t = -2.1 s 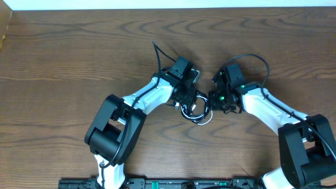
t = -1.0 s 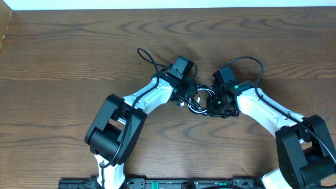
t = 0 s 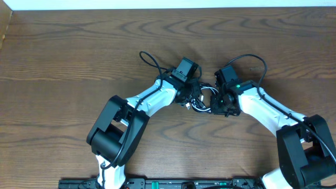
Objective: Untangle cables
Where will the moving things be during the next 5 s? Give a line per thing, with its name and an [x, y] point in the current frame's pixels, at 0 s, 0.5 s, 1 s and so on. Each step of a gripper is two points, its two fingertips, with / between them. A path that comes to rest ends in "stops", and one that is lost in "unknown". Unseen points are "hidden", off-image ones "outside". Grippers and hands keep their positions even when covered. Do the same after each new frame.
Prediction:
black cable: [202, 98] [202, 93] [201, 93] [191, 93] [192, 95] [196, 97] [197, 96] [196, 94] [188, 86] [194, 78] [197, 73]
white cable: [203, 99] [203, 94] [203, 93] [198, 92] [199, 94] [201, 98] [201, 98] [200, 96] [192, 89] [195, 79] [198, 74]
robot's left gripper: [194, 94]/[198, 93] [194, 94]/[198, 92] [191, 96]/[195, 95] [174, 93]/[178, 93] [182, 93]/[184, 93] [185, 93]/[193, 93] [181, 88]/[193, 90] [187, 94]/[188, 94] [177, 81]/[178, 81] [185, 71]/[185, 71] [191, 65]/[191, 64]
robot's right gripper: [213, 110]/[218, 110] [213, 103]/[218, 103] [215, 101]/[222, 101] [239, 94]/[247, 96] [216, 97]/[222, 97] [212, 97]/[216, 97] [210, 99]/[219, 100] [213, 99]/[219, 100] [210, 93]/[213, 94] [206, 90]/[208, 90] [204, 77]/[209, 80]

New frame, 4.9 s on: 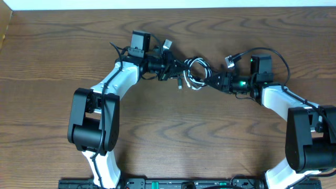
black cable: [196, 73] [202, 72] [211, 79] [203, 77] [199, 86] [197, 89] [197, 89] [197, 89] [196, 89] [196, 90] [197, 93]
white cable: [197, 74] [202, 75] [209, 78] [202, 77] [198, 87] [197, 91] [197, 91] [197, 91] [197, 91] [197, 91] [198, 94]
robot's left gripper: [189, 67]/[189, 67] [205, 65]/[205, 65] [202, 66]/[202, 66] [193, 76]/[193, 75] [184, 89]/[186, 88] [174, 88]/[180, 87] [181, 89]/[186, 89] [180, 89]/[185, 89] [174, 88]/[179, 88] [175, 91]/[179, 91] [181, 96]/[182, 96]
robot's right gripper: [205, 80]/[209, 82] [209, 78]/[211, 79] [218, 82]/[218, 82] [213, 79]/[213, 79] [211, 80]/[211, 80] [212, 81]/[212, 81] [214, 82]/[214, 82] [209, 84]/[209, 84] [208, 85]/[208, 85] [206, 92]/[206, 92] [207, 89]/[207, 89]

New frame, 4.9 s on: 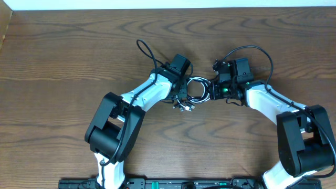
black cable: [196, 91] [201, 100] [199, 100] [199, 98] [203, 96] [203, 95] [207, 95] [212, 93] [212, 94] [212, 94] [208, 92]
white cable: [197, 91] [204, 102] [201, 100] [200, 98] [203, 95] [203, 95] [208, 94] [213, 93] [213, 93] [214, 93] [209, 92]
robot's left gripper: [178, 94]/[179, 94] [184, 100]/[186, 100] [179, 99]/[181, 99] [163, 95]/[167, 95] [169, 80]/[174, 80] [190, 92]/[197, 93] [191, 94]/[202, 95] [194, 94]/[205, 94] [204, 90]/[214, 90] [207, 92]/[210, 92] [203, 89]/[204, 89]
robot's right gripper: [207, 89]/[207, 89] [208, 93]/[208, 93] [214, 98]/[214, 98] [214, 97]/[214, 97] [215, 96]/[215, 96] [211, 98]/[214, 98] [214, 94]/[225, 94] [217, 92]/[227, 91] [219, 88]/[230, 87] [225, 88]/[236, 88] [225, 89]/[238, 89]

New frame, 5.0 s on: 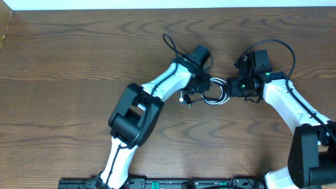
black cable: [208, 92] [207, 79] [212, 75] [213, 73] [201, 79] [198, 77] [199, 75] [201, 77] [205, 81] [210, 81] [215, 77]
white cable: [209, 92] [207, 80] [214, 77] [215, 75] [203, 81] [201, 80] [203, 79] [205, 81] [208, 83] [211, 82] [215, 78]
robot's left gripper: [203, 89]/[204, 89] [201, 79]/[202, 79] [212, 73]/[213, 73] [207, 69]/[207, 69] [195, 80]/[196, 80] [190, 76]/[191, 75] [197, 79]/[197, 79] [198, 80]/[199, 79] [200, 80]/[201, 80] [203, 82]/[204, 82] [209, 77]/[210, 77]
robot's right gripper: [225, 89]/[238, 89] [229, 84]/[239, 86] [222, 74]/[226, 74] [223, 74]/[223, 73] [217, 85]/[221, 85] [207, 88]/[213, 90] [199, 88]/[206, 90] [199, 88]/[199, 88] [206, 82]/[206, 82] [211, 80]/[211, 80] [216, 79]/[216, 79]

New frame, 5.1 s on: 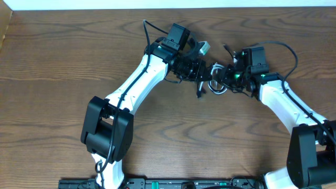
black cable: [215, 78] [203, 80] [203, 82] [202, 84] [195, 75] [195, 75] [202, 87] [200, 86] [200, 85] stops
white cable: [215, 79] [205, 78] [207, 83] [206, 85] [200, 78] [200, 79] [209, 93] [207, 92] [207, 91] stops
robot's left gripper: [210, 78]/[211, 78] [204, 76]/[204, 76] [203, 77]/[204, 77] [202, 80]/[203, 80] [195, 66]/[196, 66] [195, 72]/[196, 72] [204, 87]/[204, 87] [204, 87]/[204, 88] [204, 87]/[204, 88] [204, 86]/[204, 86] [200, 83]/[200, 83]
robot's right gripper: [214, 77]/[216, 78] [228, 68]/[240, 70] [231, 76]/[242, 78] [227, 81]/[238, 86] [217, 80]/[229, 82] [221, 79]/[231, 81] [218, 78]/[223, 79] [209, 79]/[210, 78] [206, 77]/[207, 77] [205, 78]/[205, 78] [204, 79]/[204, 79]

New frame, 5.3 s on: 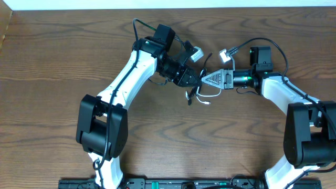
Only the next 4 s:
black cable: [199, 82] [199, 82] [200, 83] [201, 83] [206, 83] [207, 85] [213, 87] stops
white cable: [205, 89] [205, 89] [205, 89] [205, 89] [211, 88] [221, 91] stops
robot's left gripper: [200, 83]/[201, 83] [200, 83]/[201, 83] [200, 83]/[201, 83] [200, 83]/[200, 83] [189, 80]/[189, 80] [174, 80]/[174, 80] [192, 77]/[198, 76] [203, 86]/[218, 78] [206, 74]/[220, 57]
robot's right gripper: [202, 80]/[203, 80] [201, 81]/[202, 81] [201, 77]/[203, 77] [204, 77]/[204, 77] [223, 77]/[223, 77] [229, 77]/[229, 77] [224, 77]/[224, 77] stops

